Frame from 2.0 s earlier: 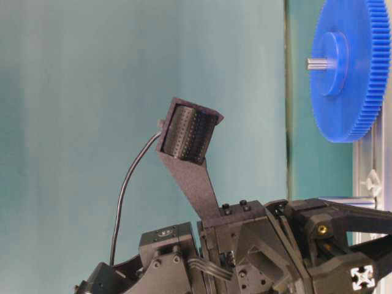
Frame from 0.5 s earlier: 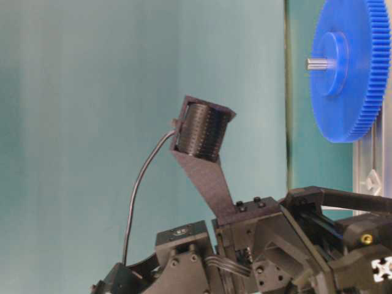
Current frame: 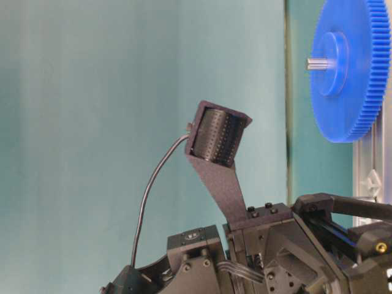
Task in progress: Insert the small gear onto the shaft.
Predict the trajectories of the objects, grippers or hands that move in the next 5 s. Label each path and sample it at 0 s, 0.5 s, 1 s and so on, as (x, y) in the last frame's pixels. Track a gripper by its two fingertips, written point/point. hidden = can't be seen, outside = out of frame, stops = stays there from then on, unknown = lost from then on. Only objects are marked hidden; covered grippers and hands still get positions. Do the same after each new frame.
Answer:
small blue gear: hidden hidden hidden hidden hidden hidden hidden hidden (391, 217) (366, 219) (346, 218)
black robot gripper: outside outside outside outside outside outside outside outside outside (364, 233)/(343, 213) (348, 230)/(329, 211)

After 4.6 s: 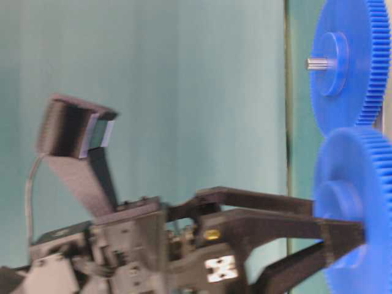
small blue gear: (360, 219) (343, 217) (326, 216) (309, 214) (293, 207) (288, 203) (297, 200) (313, 203) (319, 205) stops
black robot gripper: (364, 233)/(343, 213) (344, 229)/(326, 210) (324, 224)/(308, 207) (304, 219)/(291, 205) (289, 211)/(279, 200) (284, 207)/(276, 196) (294, 204)/(285, 193) (311, 206)/(300, 196) (318, 207)/(306, 197) stops

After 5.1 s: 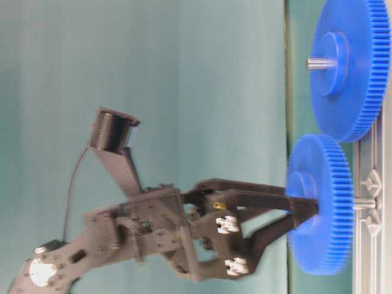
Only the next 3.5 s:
small blue gear: (320, 205) (329, 205) (338, 205) (347, 205) stops
black robot gripper: (318, 207)/(306, 197) (313, 205)/(297, 195) (307, 202)/(288, 193) (302, 200)/(278, 192) (254, 201)/(237, 192) (205, 201)/(196, 192) (206, 203)/(198, 193) (212, 207)/(203, 197)

